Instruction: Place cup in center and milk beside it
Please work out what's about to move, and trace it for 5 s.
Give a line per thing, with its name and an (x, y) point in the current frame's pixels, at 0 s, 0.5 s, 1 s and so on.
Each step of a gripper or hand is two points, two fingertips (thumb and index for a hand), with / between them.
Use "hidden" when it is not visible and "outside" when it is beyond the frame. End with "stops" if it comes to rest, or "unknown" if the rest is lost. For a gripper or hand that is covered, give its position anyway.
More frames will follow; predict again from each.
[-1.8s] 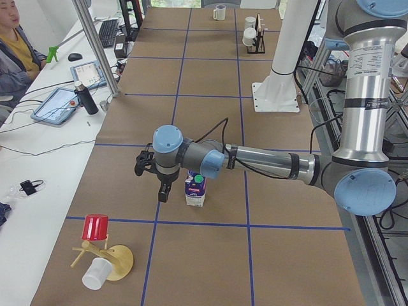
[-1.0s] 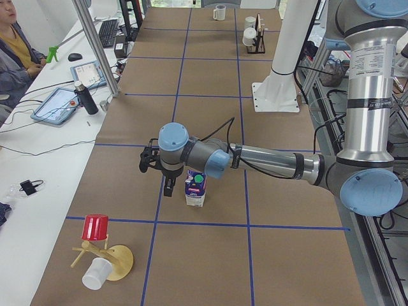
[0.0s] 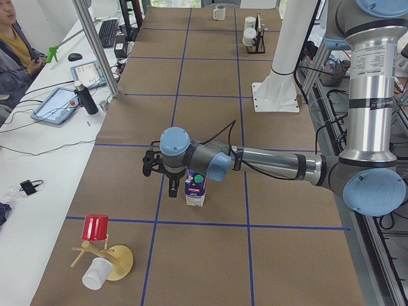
white mug: (219, 13) (219, 13) (218, 13) (218, 13) (204, 28) (190, 43) (179, 59) (177, 74) (176, 89) stops
left gripper: (173, 197)/(173, 193) (173, 196)/(173, 191) (172, 194)/(173, 190) (172, 193)/(173, 189) (172, 191)/(173, 187) (172, 188)/(173, 184) (172, 186)/(173, 182) (172, 187)/(173, 183) (173, 187)/(173, 184) (177, 187)/(179, 182) (182, 186)/(184, 181)
right gripper: outside outside outside (217, 7)/(221, 7) (205, 21)/(208, 21) (191, 36)/(195, 36) (180, 50)/(184, 50) (176, 63)/(183, 62) (173, 75)/(181, 74) (173, 70)/(183, 68) (173, 65)/(184, 62)

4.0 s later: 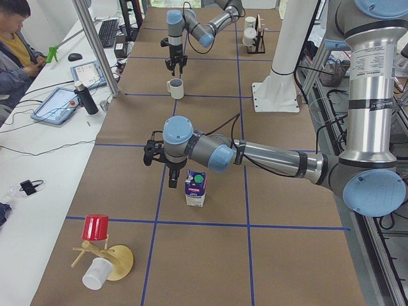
blue and white milk carton: (195, 189) (195, 188) (195, 188) (194, 188) (194, 188) (194, 189) (194, 190) (193, 185) (183, 146) (173, 107) (171, 93)
left gripper: (173, 187)/(173, 184) (177, 187)/(179, 182) (182, 186)/(184, 181) (187, 185)/(189, 179) (186, 184)/(190, 178) (188, 184)/(192, 178) (191, 185)/(196, 179) (191, 180)/(196, 174) (180, 139)/(183, 133) (169, 97)/(171, 92) (166, 85)/(167, 80)
right gripper: (173, 75)/(181, 74) (173, 70)/(183, 68) (173, 65)/(184, 62) (173, 59)/(185, 56) (174, 60)/(186, 57) (175, 60)/(187, 56) (175, 58)/(186, 55) (175, 57)/(186, 53) (177, 49)/(187, 45) (179, 40)/(188, 37) (179, 38)/(188, 35)
hand on the left: (40, 64)/(44, 65) (38, 64)/(43, 65) (37, 64)/(41, 66) (36, 64)/(40, 66) (32, 55)/(37, 57) (24, 43)/(29, 45) (14, 29)/(19, 31) (11, 25)/(15, 27) (12, 25)/(16, 25) (14, 25)/(17, 24) (22, 38)/(27, 37)

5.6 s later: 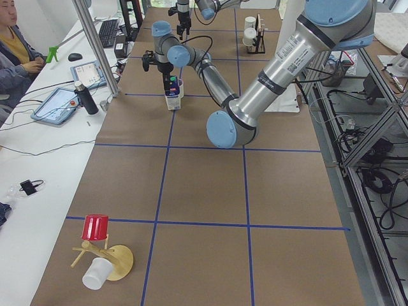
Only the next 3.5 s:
left gripper: (167, 89)/(169, 84) (167, 110)/(169, 105) (167, 131)/(170, 127) (168, 152)/(170, 149) (167, 151)/(170, 149) (167, 150)/(169, 148) stops
right gripper: (180, 39)/(188, 35) (178, 33)/(185, 30) (177, 28)/(181, 25) (175, 22)/(178, 21) stops

